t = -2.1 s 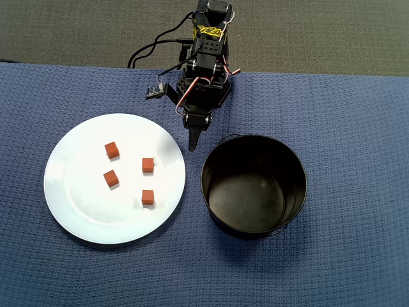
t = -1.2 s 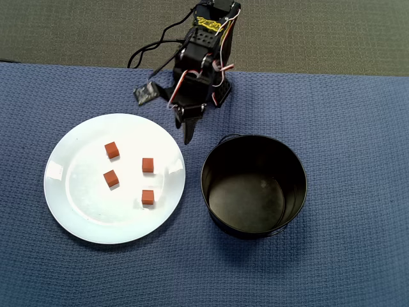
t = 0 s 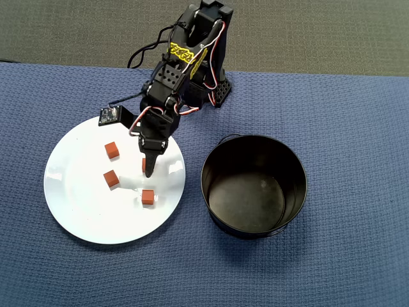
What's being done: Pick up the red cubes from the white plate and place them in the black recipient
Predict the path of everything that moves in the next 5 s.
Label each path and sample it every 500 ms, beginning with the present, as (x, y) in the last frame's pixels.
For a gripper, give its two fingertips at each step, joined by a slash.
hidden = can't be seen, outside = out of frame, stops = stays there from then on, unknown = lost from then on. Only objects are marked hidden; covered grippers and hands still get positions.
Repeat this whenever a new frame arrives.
red cube: (148, 165) (148, 165) (148, 161) (181, 169) (262, 201) (275, 204) stops
red cube: (148, 197) (148, 197) (148, 197) (148, 197) (148, 197) (148, 197) (148, 197) (148, 197) (172, 184) (196, 170) (270, 190)
gripper: (149, 159)/(148, 171) (151, 163)/(149, 175) (147, 163)/(147, 164) (176, 165)/(176, 167) (239, 166)/(250, 184) (149, 174)/(145, 190) (149, 183)/(148, 201) (149, 190)/(149, 201) (144, 188)/(144, 190) (195, 169)/(195, 171) (196, 164)/(201, 180)

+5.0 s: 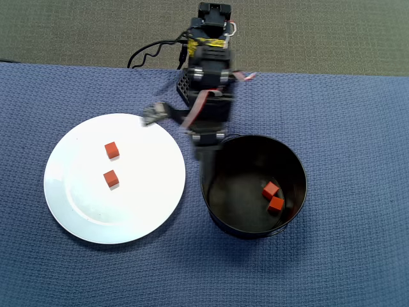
red cube: (111, 178) (111, 178) (111, 178) (111, 178) (109, 176) (140, 168) (217, 180) (255, 192) (259, 195) (262, 199) (264, 200)
gripper: (196, 164)/(201, 180) (122, 162)/(127, 178) (109, 163)/(119, 177) (107, 170)/(114, 181) (106, 176)/(107, 178) (121, 161)/(121, 163) (226, 174)/(227, 176) (187, 162)/(196, 178) (115, 138)/(115, 150) (101, 139)/(108, 151) (112, 146)/(118, 156)

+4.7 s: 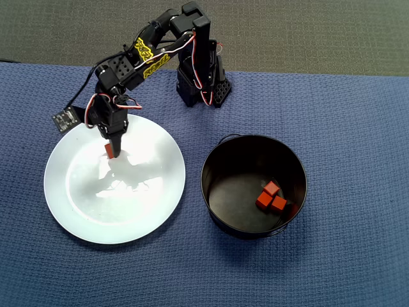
red cube: (112, 150) (112, 151) (112, 151) (111, 150) (110, 149) (149, 157) (216, 172) (257, 185) (281, 198) stops
gripper: (103, 140)/(110, 152) (114, 148)/(119, 157) (113, 149)/(117, 157) (108, 148)/(112, 156) (107, 150)/(108, 151) (109, 151)/(109, 153) (201, 175)/(201, 177) (214, 172)/(219, 186) (180, 144)/(179, 148) (200, 145)/(200, 145) (201, 146)/(201, 146)

